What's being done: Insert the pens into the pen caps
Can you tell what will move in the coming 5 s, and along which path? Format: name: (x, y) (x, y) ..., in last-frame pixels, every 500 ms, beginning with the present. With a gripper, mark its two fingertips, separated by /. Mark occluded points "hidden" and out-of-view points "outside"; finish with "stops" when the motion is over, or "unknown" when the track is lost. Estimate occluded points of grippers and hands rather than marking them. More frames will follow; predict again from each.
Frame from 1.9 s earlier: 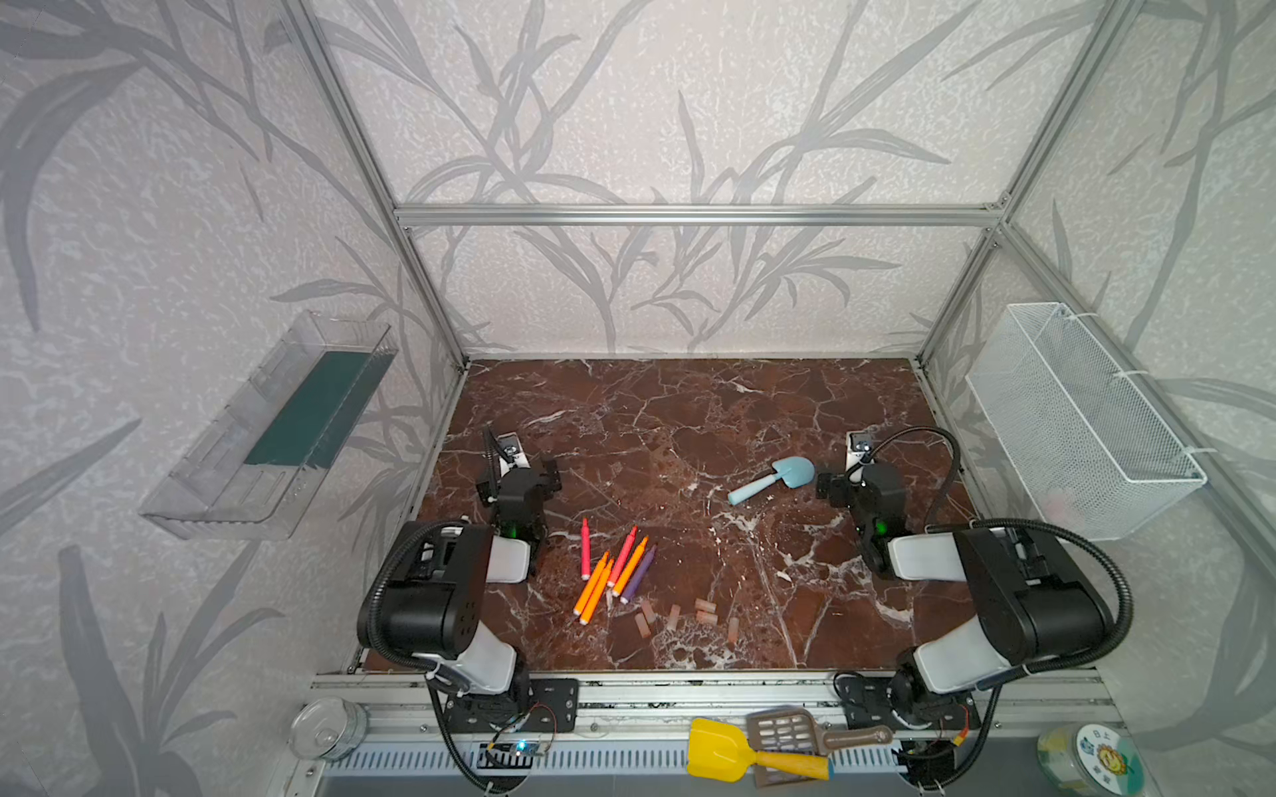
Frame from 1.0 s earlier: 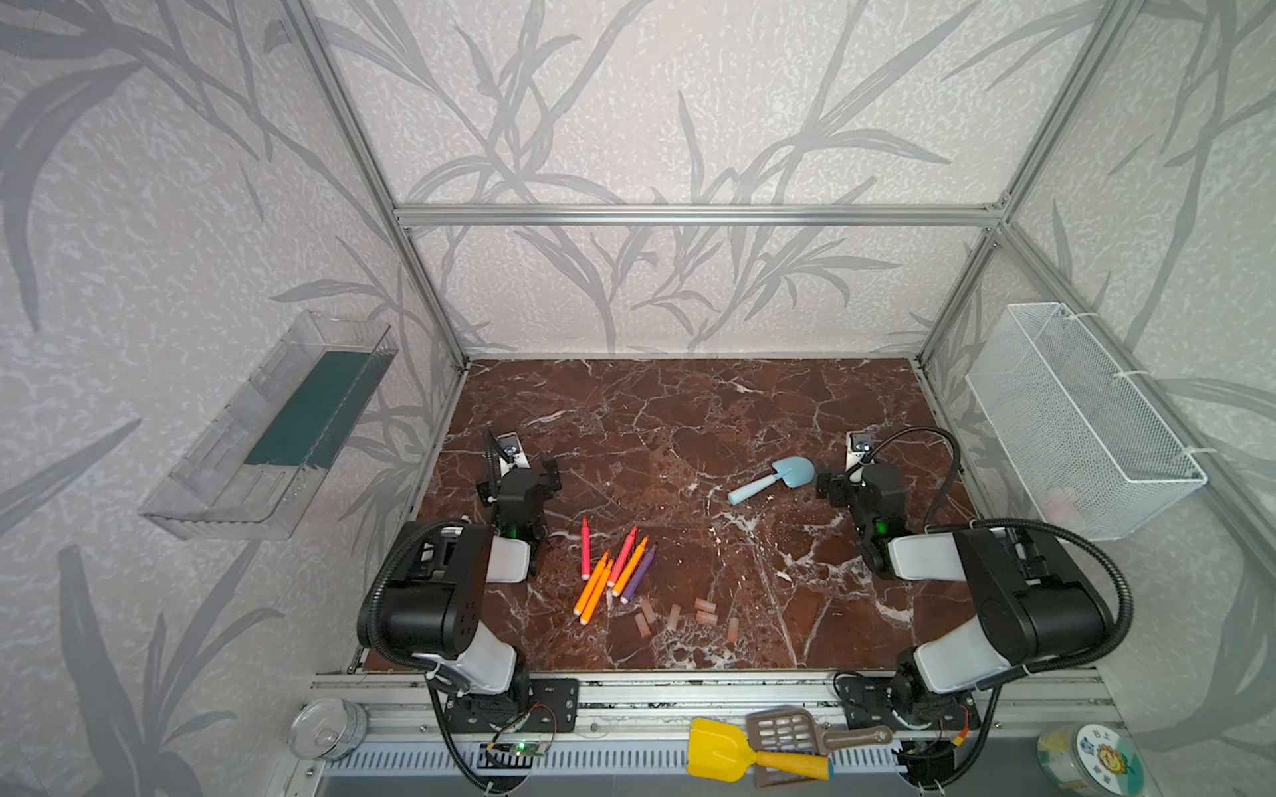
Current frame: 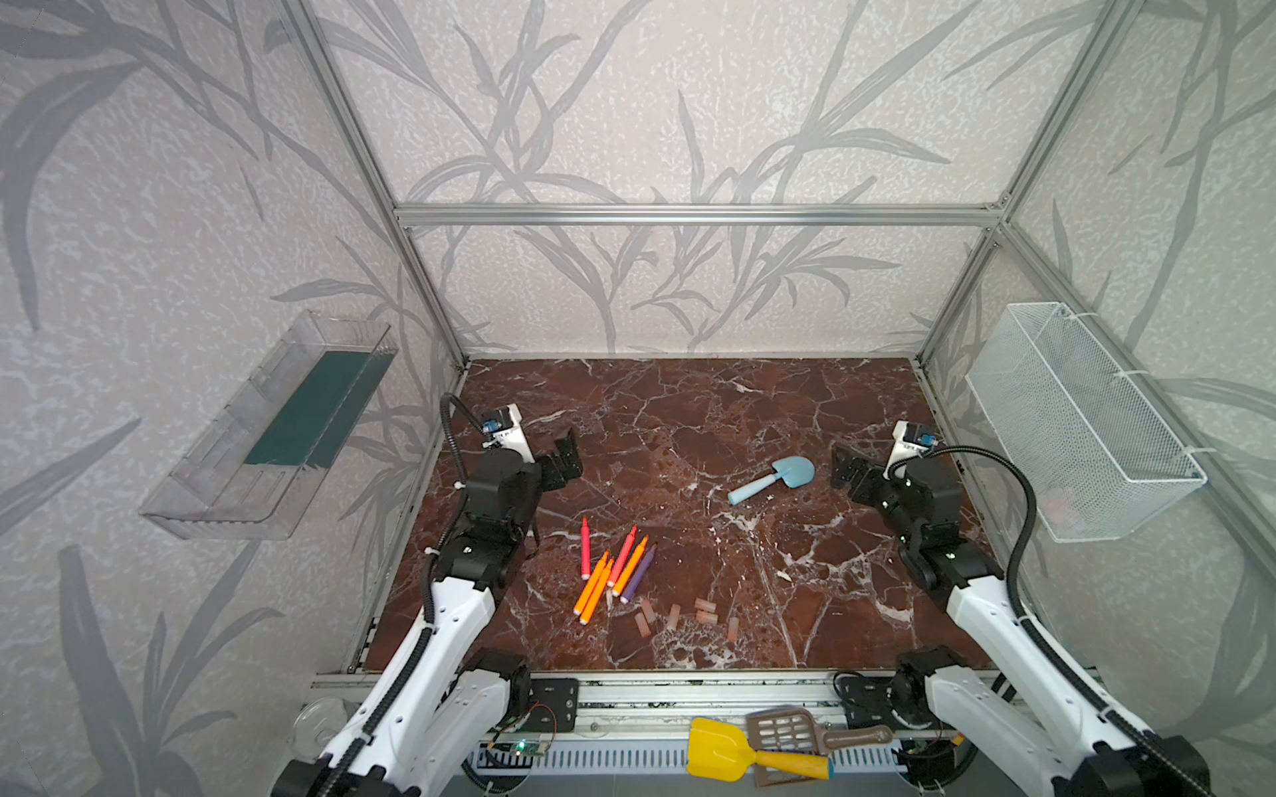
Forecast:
pink pen: (584, 548) (584, 548) (584, 548) hidden hidden hidden hidden (614, 510) (698, 518) (728, 527) (748, 532)
robot's left gripper: (518, 441)/(568, 429) (567, 490)/(596, 478) (566, 552)/(591, 542) (573, 563)/(592, 557) (574, 558)/(589, 554) (578, 556)/(586, 554) (586, 531)/(592, 529) (602, 499)/(607, 499) (706, 527)/(711, 529) (739, 535)/(744, 538) (746, 538)/(750, 541)
robot's right gripper: (835, 448)/(880, 461) (798, 476)/(835, 480) (799, 478)/(834, 481) (799, 481)/(834, 483) (798, 483)/(832, 485) (799, 483)/(832, 484) (799, 479)/(831, 480) (754, 491)/(781, 490) (774, 489)/(790, 486) (751, 506)/(764, 503) (740, 507)/(749, 505)

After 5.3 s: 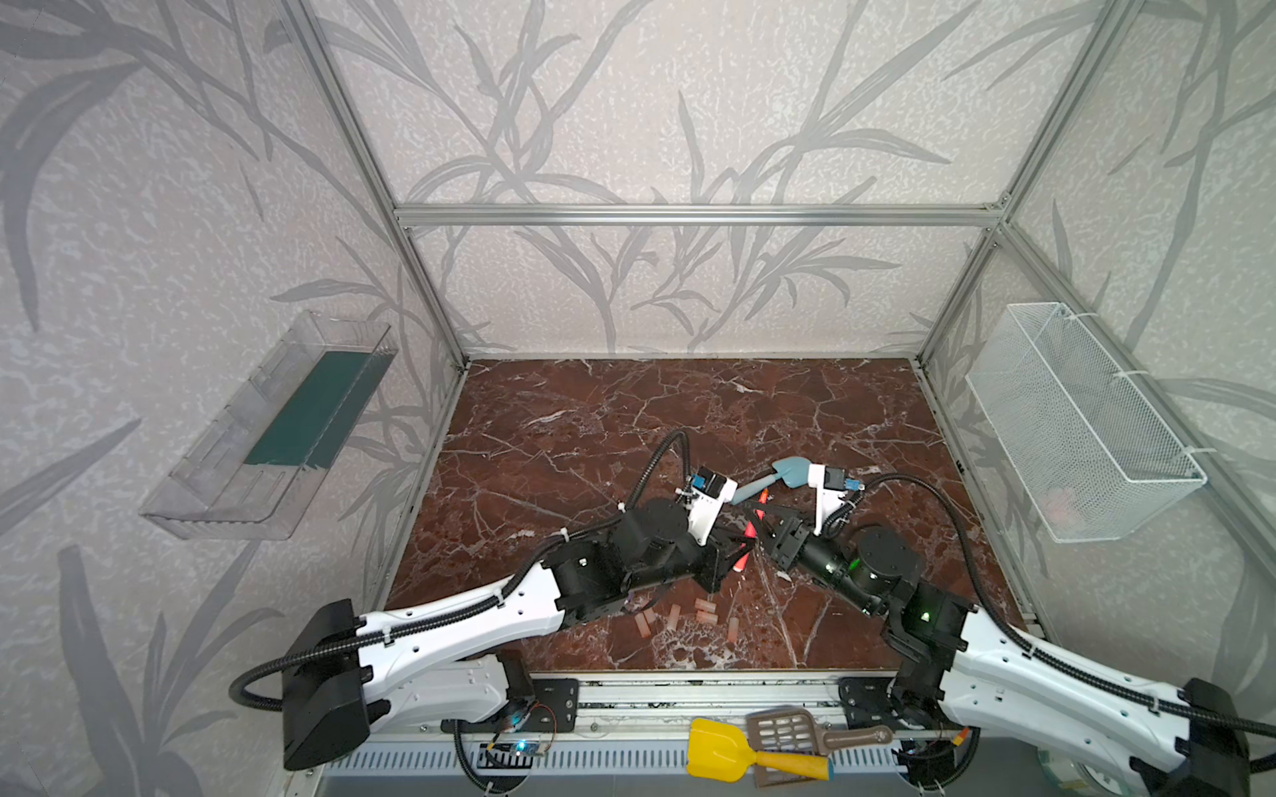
pink pen: (752, 532) (753, 532) (730, 528) (683, 526) (651, 533) stops
robot's left gripper: (749, 539)/(753, 542) (751, 534)/(764, 544) (753, 541)/(759, 545) (672, 517)/(677, 519) (658, 541)/(664, 542) (659, 546)/(665, 548) (655, 546)/(660, 548) (655, 546)/(660, 548) (653, 546)/(659, 548) (652, 549)/(657, 551) (659, 556)/(664, 558)
robot's right gripper: (745, 505)/(748, 504) (744, 505)/(746, 505) (745, 510)/(751, 510) (767, 534)/(782, 534) (746, 624)/(762, 618) (731, 637)/(752, 629) (731, 629)/(754, 621) (732, 628)/(752, 622) (733, 628)/(746, 624) (733, 626)/(740, 624) (747, 579)/(753, 579)

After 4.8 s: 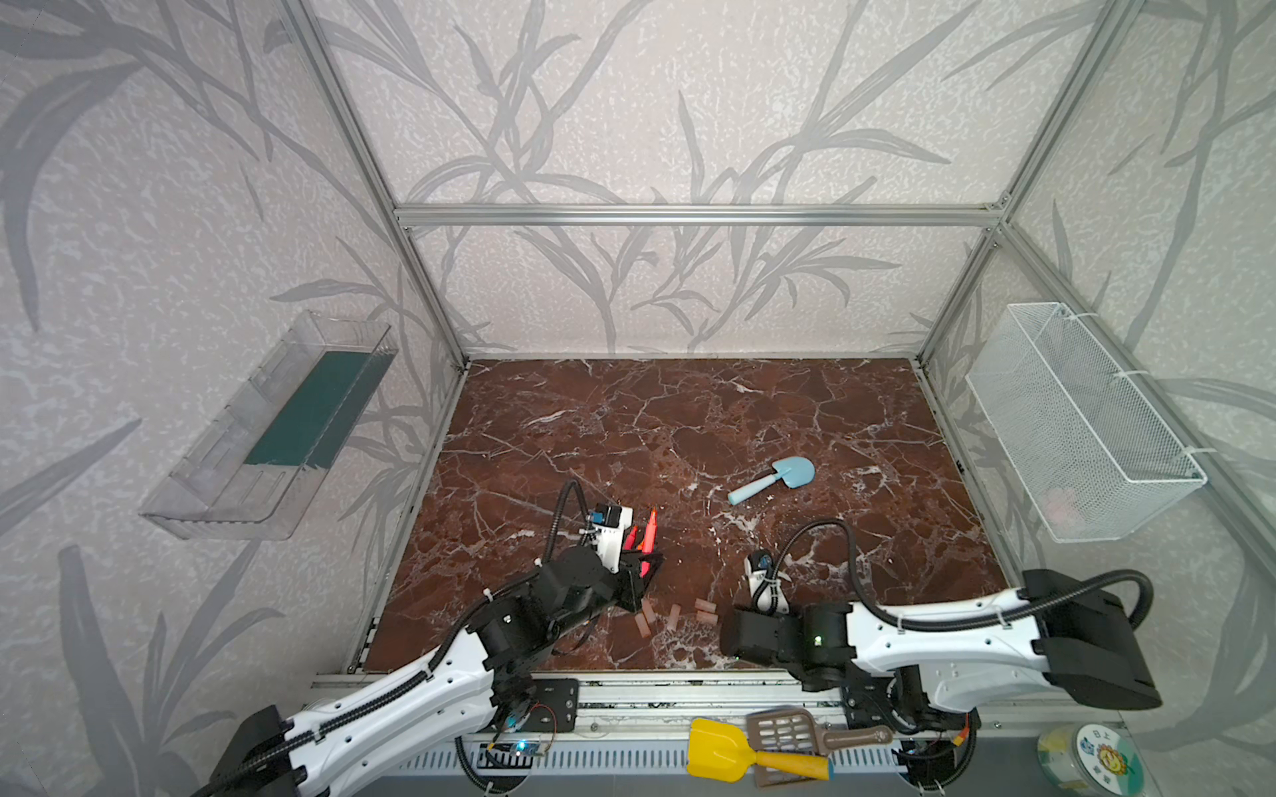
pink pen: (648, 542) (666, 537) (698, 534) stops
translucent pink pen cap: hidden hidden (748, 492) (716, 484) (712, 484) (707, 483) (705, 488) (703, 490) (701, 489) (701, 490) (710, 497)
robot's left gripper: (657, 555)/(662, 556) (675, 545)/(680, 547) (707, 545)/(712, 548) (710, 543)/(715, 546) (709, 541)/(714, 544) (711, 542)/(715, 544) (708, 538)/(712, 541) (707, 539)/(712, 542) (709, 544)/(713, 547) (705, 536)/(709, 540) (713, 546)/(716, 550)
robot's right gripper: (745, 614)/(751, 613) (754, 532)/(760, 532) (747, 480)/(751, 480) (718, 468)/(722, 468) (715, 466)/(719, 466) (711, 461)/(715, 462) (708, 474)/(712, 474) (701, 486)/(704, 486) (704, 495)/(707, 495) (699, 512)/(720, 506) (702, 475)/(728, 468)

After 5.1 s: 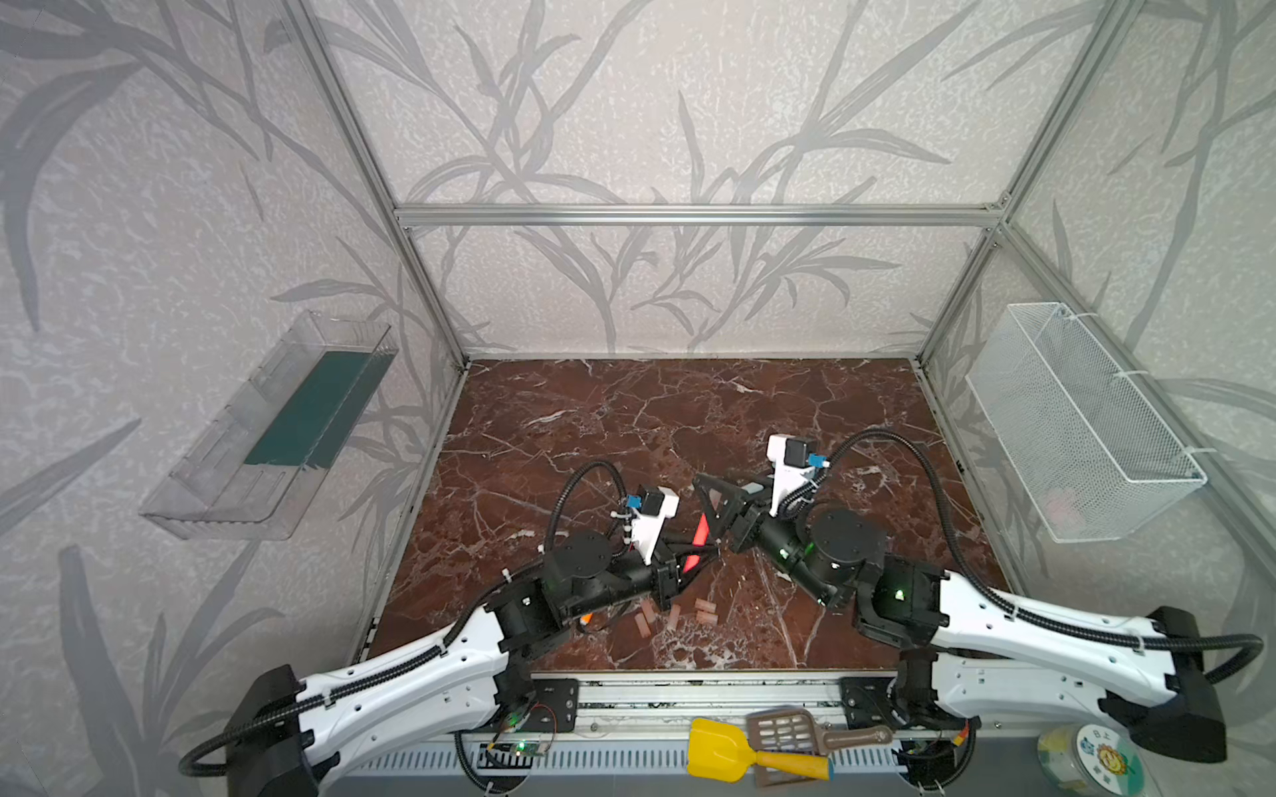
pink pen: (700, 534) (705, 534) (711, 534) (712, 533) (702, 533) (694, 534) (690, 527) (674, 502) (691, 521) (739, 550) (786, 579)
translucent pink pen cap: (712, 498) (718, 499) (726, 500) (728, 501) (721, 503) (717, 504) (710, 496) (682, 466) (702, 485) hidden hidden
robot's left gripper: (713, 546)/(717, 551) (714, 548)/(718, 553) (717, 546)/(721, 551) (723, 539)/(727, 544) (708, 538)/(712, 543) (698, 536)/(701, 541) (696, 515)/(699, 520) (687, 507)/(691, 511) (705, 525)/(708, 530) (678, 511)/(705, 536) (633, 539)/(666, 549)
robot's right gripper: (697, 476)/(724, 470) (697, 476)/(710, 474) (710, 482)/(715, 481) (718, 480)/(723, 480) (707, 485)/(711, 484) (702, 488)/(706, 488) (689, 501)/(703, 497) (684, 522)/(714, 502) (677, 484)/(691, 478) (741, 477)/(747, 476) (774, 540)/(780, 539)

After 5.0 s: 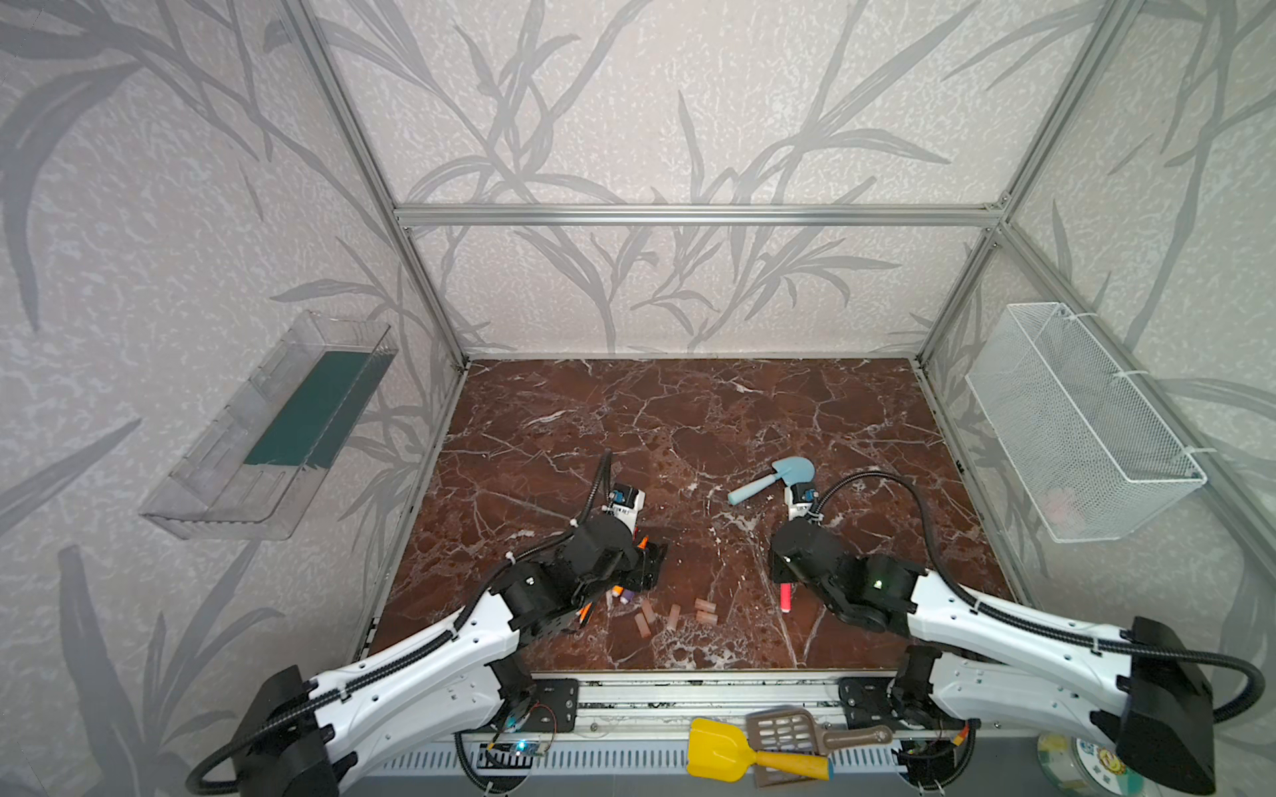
pink pen: (786, 578) (794, 597) (797, 602) (788, 592) stops
purple pen: (638, 576) hidden hidden hidden hidden hidden hidden hidden hidden (696, 552) (697, 554)
robot's left gripper: (634, 536)/(667, 547) (638, 558)/(665, 566) (637, 563)/(663, 572) (643, 565)/(662, 572) (640, 570)/(656, 577) (637, 572)/(654, 578) (642, 573)/(650, 575) (660, 562)/(666, 564) (683, 532)/(688, 533) (699, 542)/(703, 544) (702, 550)/(706, 553)
robot's right gripper: (772, 537)/(778, 536) (787, 560)/(793, 560) (787, 565)/(793, 566) (779, 552)/(790, 554) (789, 549)/(802, 551) (784, 540)/(798, 542) (781, 544)/(795, 545) (766, 537)/(782, 538) (731, 535)/(747, 535) (694, 529)/(710, 529) (688, 520)/(695, 521)

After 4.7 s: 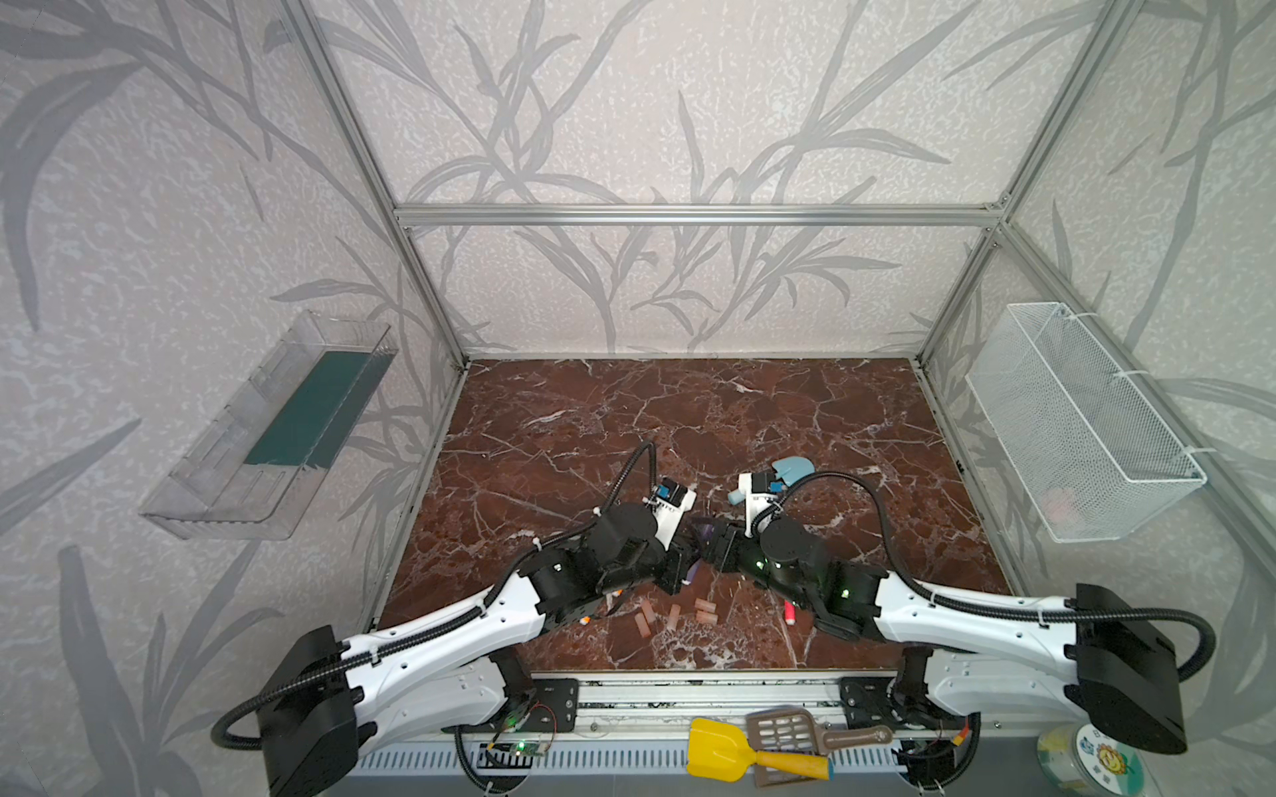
purple pen: (696, 552) (698, 556) (698, 556) (680, 542) (652, 533) (619, 532) (607, 532) stops
robot's left gripper: (702, 546)/(706, 549) (701, 549)/(706, 552) (699, 546)/(714, 557) (708, 549)/(713, 553) (646, 543)/(651, 544) (618, 533)/(624, 534) (612, 537)/(619, 538) stops
robot's right gripper: (687, 522)/(703, 523) (688, 518)/(693, 519) (689, 516)/(693, 516) (689, 516)/(694, 516) (725, 560)/(743, 562) (659, 622)/(680, 617) (669, 637)/(680, 633) (672, 612)/(674, 611) (670, 578)/(671, 578) (668, 558)/(676, 557) (670, 519)/(695, 508)

